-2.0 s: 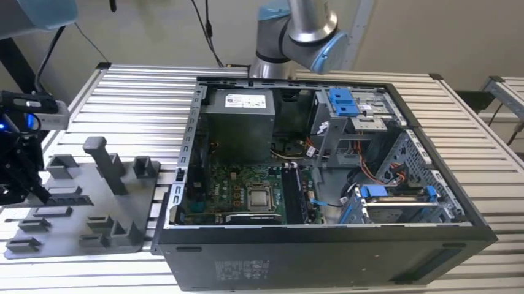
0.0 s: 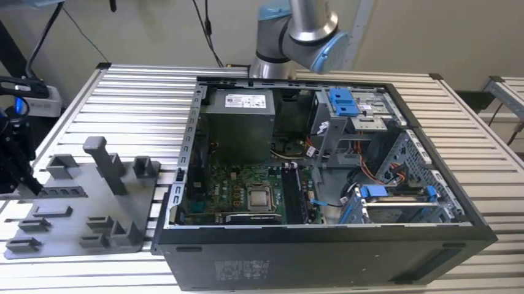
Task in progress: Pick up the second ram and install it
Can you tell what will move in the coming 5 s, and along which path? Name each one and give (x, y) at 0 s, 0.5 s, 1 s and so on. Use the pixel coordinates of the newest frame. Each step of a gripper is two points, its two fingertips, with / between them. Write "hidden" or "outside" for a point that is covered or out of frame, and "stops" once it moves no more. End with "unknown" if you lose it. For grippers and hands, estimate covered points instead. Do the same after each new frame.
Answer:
RAM memory stick: (40, 193) (38, 191) (36, 188) (34, 186) (31, 183) (27, 180) (24, 176) (20, 172) (17, 169) (14, 165) (10, 162)
gripper: (38, 194)/(37, 196) (35, 192)/(34, 194) (34, 191)/(32, 193) (31, 188)/(30, 190) (27, 185)/(26, 187) (24, 181)/(22, 183) (19, 177)/(18, 179) (16, 174)/(15, 176) (13, 171)/(11, 173) (9, 167)/(8, 170) (5, 164)/(4, 166)

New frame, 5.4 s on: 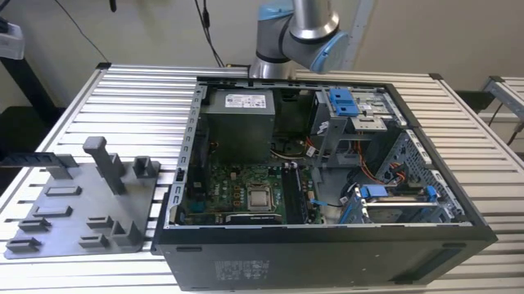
RAM memory stick: (7, 159) (3, 155) (0, 151) (0, 148) (0, 145) (0, 143) (0, 141) (0, 139) (0, 139) (1, 139) (5, 139)
gripper: (2, 161)/(1, 163) outside outside outside outside outside outside outside outside outside (3, 141)/(2, 143)

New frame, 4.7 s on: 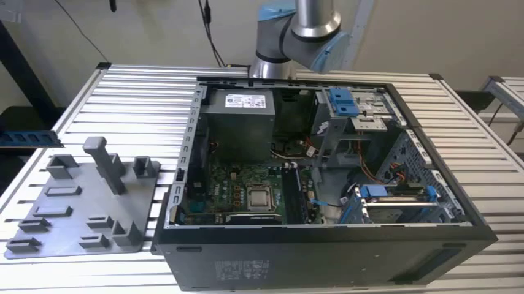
RAM memory stick: (2, 139) (7, 139) (14, 139) (21, 139) (29, 139) (36, 139) (48, 139) (61, 139) (74, 139) (88, 139) (100, 139)
gripper: outside (6, 141)/(5, 143) (14, 141)/(12, 143) (21, 141)/(19, 143) (30, 140)/(29, 143) (40, 140)/(39, 143) (52, 140)/(51, 142) (65, 140)/(64, 142) (78, 140)/(77, 142) (91, 139)/(90, 142) (104, 139)/(103, 141)

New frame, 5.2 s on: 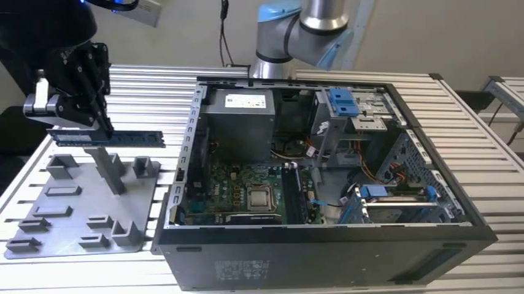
RAM memory stick: (106, 139) (118, 139) (131, 139) (141, 139) (151, 139) (161, 139) (172, 139) (182, 139) (192, 139) (202, 139) (213, 139)
gripper: (109, 139)/(108, 141) (121, 139)/(120, 141) (133, 139)/(132, 141) (143, 138)/(142, 141) (153, 138)/(152, 140) (163, 138)/(162, 140) (172, 138)/(172, 140) (182, 138)/(182, 140) (193, 138)/(192, 140) (203, 137)/(203, 140) (213, 137)/(213, 139)

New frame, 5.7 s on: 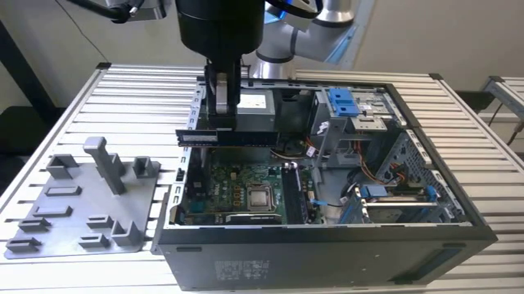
RAM memory stick: (227, 139) (238, 139) (249, 139) (261, 139) (271, 139) (282, 139) (298, 139) (313, 139) (323, 139) (329, 139) (328, 135)
gripper: (228, 137)/(228, 139) (239, 137)/(239, 139) (249, 137)/(249, 139) (260, 136)/(260, 138) (270, 136)/(270, 138) (282, 136)/(283, 138) (299, 136)/(300, 138) (313, 135)/(314, 138) (325, 135)/(325, 137) (326, 135)/(327, 137) (324, 131)/(325, 133)

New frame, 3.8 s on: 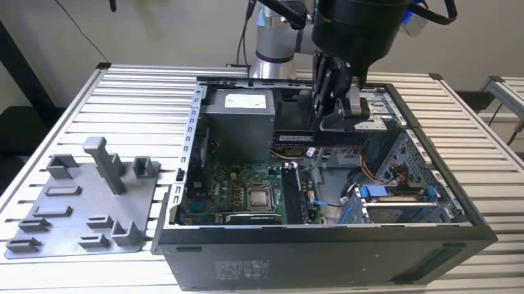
RAM memory stick: (321, 139) (327, 139) (329, 137) (326, 131) (324, 125) (321, 117) (319, 109) (317, 103) (316, 100) stops
gripper: (321, 135)/(322, 137) (326, 135)/(327, 137) (325, 133)/(326, 135) (323, 127)/(323, 129) (320, 120)/(321, 122) (317, 112)/(318, 114) (315, 105)/(315, 107) (313, 99)/(313, 100) (312, 96)/(312, 97) stops

